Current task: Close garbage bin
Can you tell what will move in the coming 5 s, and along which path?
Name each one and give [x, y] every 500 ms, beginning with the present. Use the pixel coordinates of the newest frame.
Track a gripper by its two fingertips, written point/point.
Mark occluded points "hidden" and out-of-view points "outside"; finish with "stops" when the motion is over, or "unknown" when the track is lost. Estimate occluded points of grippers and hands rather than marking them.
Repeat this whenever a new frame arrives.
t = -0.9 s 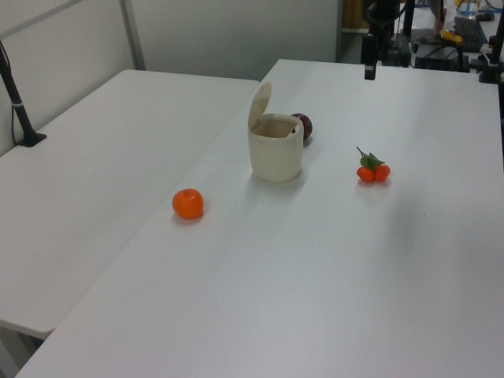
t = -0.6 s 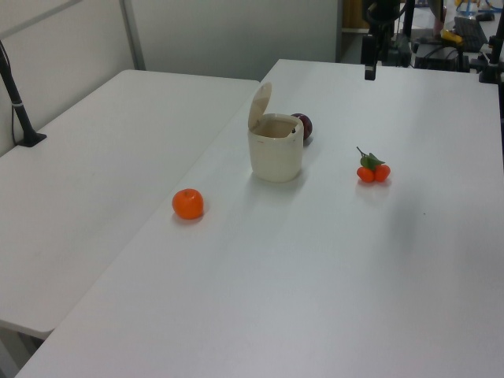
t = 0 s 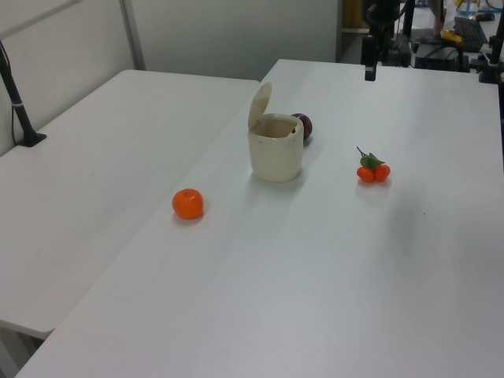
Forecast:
cream garbage bin lid: [260, 106] [260, 106] [260, 106] [260, 106] [260, 106] [260, 106] [260, 106] [260, 106] [261, 107] [268, 115] [271, 122]
gripper: [383, 62]/[370, 80] [383, 62]/[370, 80] [379, 73]/[373, 82] [376, 80]/[376, 80] [337, 79]/[337, 79] [300, 69]/[299, 69] [271, 61]/[271, 61] [260, 77]/[260, 77] [261, 82]/[261, 82] [282, 97]/[282, 97] [290, 115]/[289, 116]

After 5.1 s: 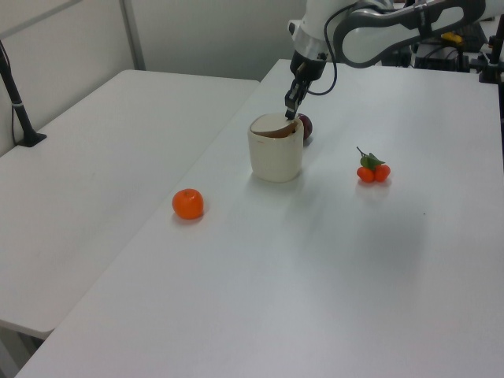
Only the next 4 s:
gripper: [290, 117]/[289, 117] [289, 125]/[289, 125] [287, 127]/[286, 127] [287, 128]/[286, 128] [287, 128]/[286, 128] [286, 125]/[286, 126] [320, 101]/[320, 101] [362, 86]/[362, 87] [375, 76]/[367, 88]

